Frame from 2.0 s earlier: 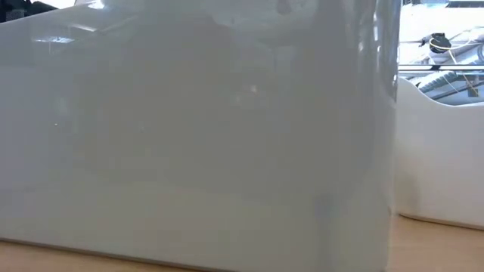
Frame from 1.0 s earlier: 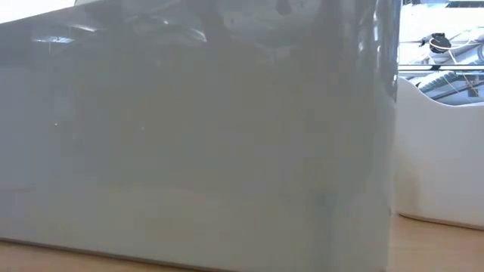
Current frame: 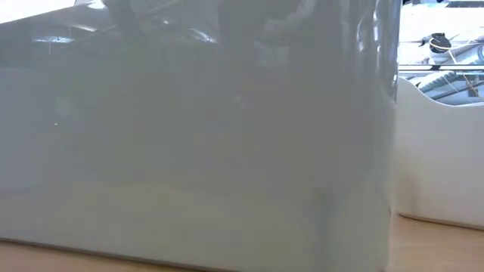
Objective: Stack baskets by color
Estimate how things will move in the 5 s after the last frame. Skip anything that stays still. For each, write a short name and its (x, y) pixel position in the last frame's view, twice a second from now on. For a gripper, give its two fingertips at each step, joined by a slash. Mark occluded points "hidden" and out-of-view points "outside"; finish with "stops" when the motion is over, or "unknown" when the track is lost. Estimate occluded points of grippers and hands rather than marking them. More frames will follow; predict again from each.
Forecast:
right gripper: outside outside outside outside (382, 64)/(355, 60) (386, 93)/(360, 89) (397, 121)/(371, 117) (405, 140)/(382, 136) (401, 149)/(387, 147) (397, 145)/(389, 144) (395, 136)/(387, 134)

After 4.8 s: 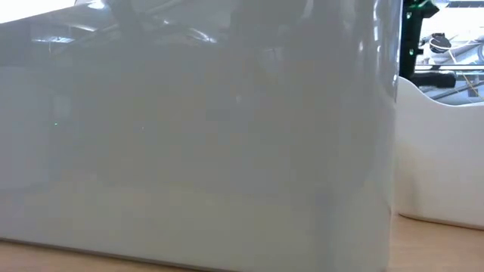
clear plastic basket: hidden hidden (365, 79) (360, 47) (365, 32) (372, 33) (381, 49) (384, 66) (379, 75) (376, 84) (375, 95)

